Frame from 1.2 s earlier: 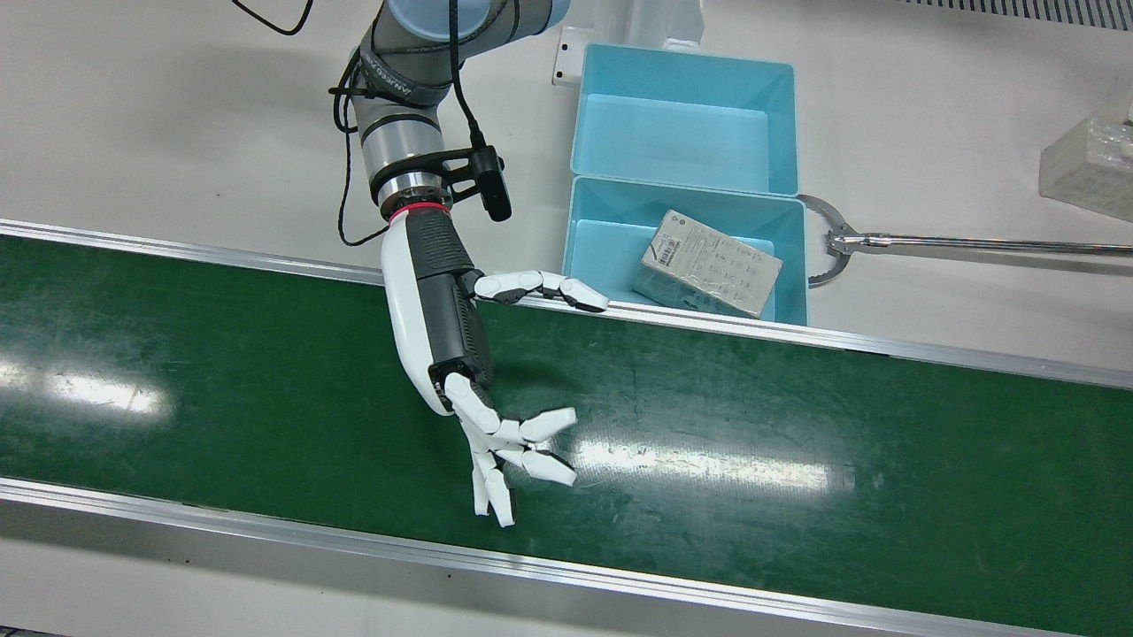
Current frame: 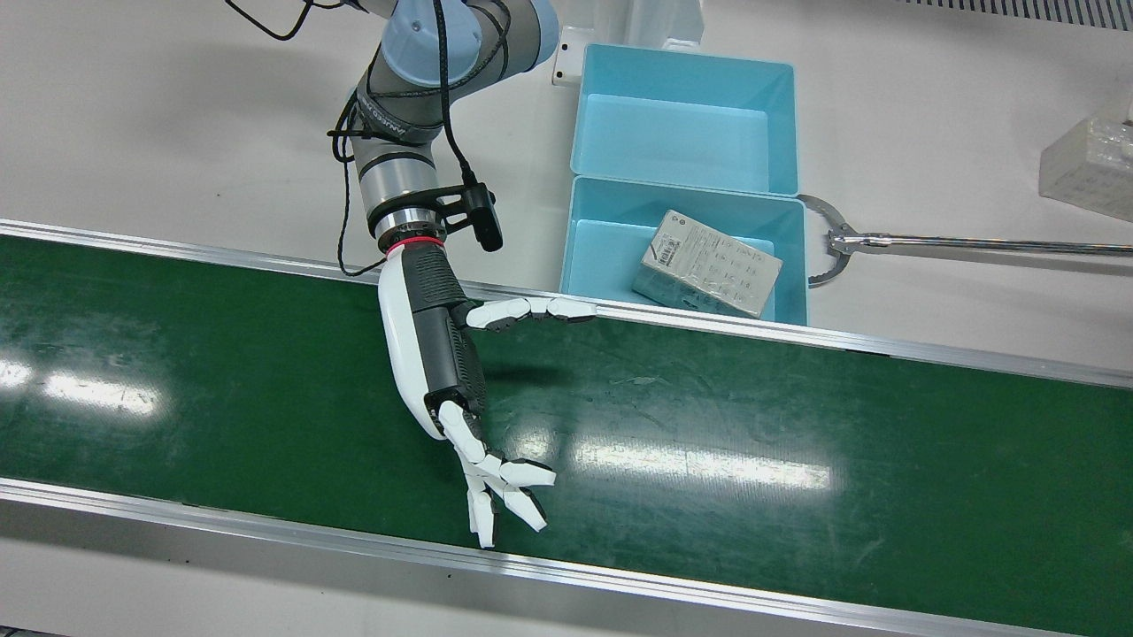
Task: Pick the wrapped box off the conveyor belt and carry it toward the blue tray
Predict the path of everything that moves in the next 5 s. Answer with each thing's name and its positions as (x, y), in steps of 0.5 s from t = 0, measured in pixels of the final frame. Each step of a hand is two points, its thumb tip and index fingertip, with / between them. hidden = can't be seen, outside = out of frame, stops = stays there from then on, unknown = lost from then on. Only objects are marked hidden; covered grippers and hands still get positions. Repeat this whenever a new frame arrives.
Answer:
white plastic-wrapped box: hidden hidden (1126, 474) (1106, 466) (1060, 455) (1003, 445) (943, 435) (883, 425) (815, 416) (746, 407) (680, 398)
grey-white wrapped box: (1098, 166) (1108, 150) (1118, 134) hidden hidden hidden hidden hidden hidden hidden hidden
white five-fingered robot hand: (595, 310)/(554, 476) (587, 309)/(545, 478) (580, 308)/(536, 480) (570, 312)/(522, 482) (563, 310)/(512, 481) (561, 307)/(509, 480) (560, 309)/(509, 480) (559, 311)/(508, 480) (563, 312)/(513, 477) (566, 313)/(519, 475) (568, 314)/(526, 469)

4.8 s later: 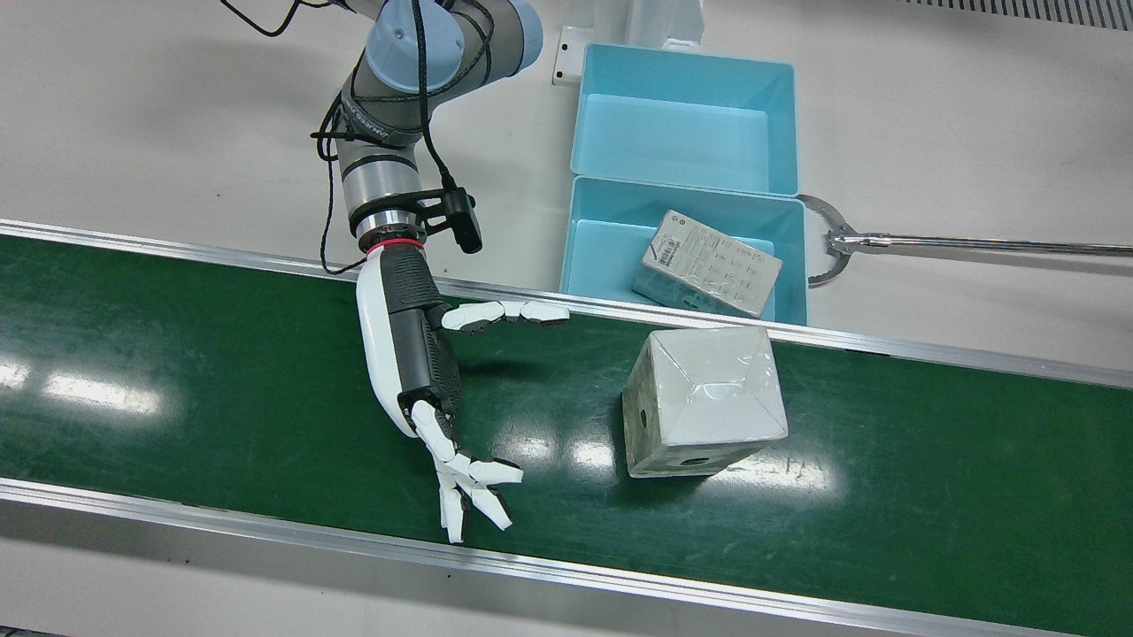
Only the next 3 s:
white plastic-wrapped box: (705, 402) (644, 392) (583, 383) (547, 349) (608, 221) (661, 137) (703, 120)
white five-fingered robot hand: (568, 313)/(522, 474) (566, 316)/(531, 461) (565, 320)/(540, 448) (572, 297)/(562, 412) (615, 169)/(636, 287) (659, 81)/(693, 210) (703, 55)/(725, 203)

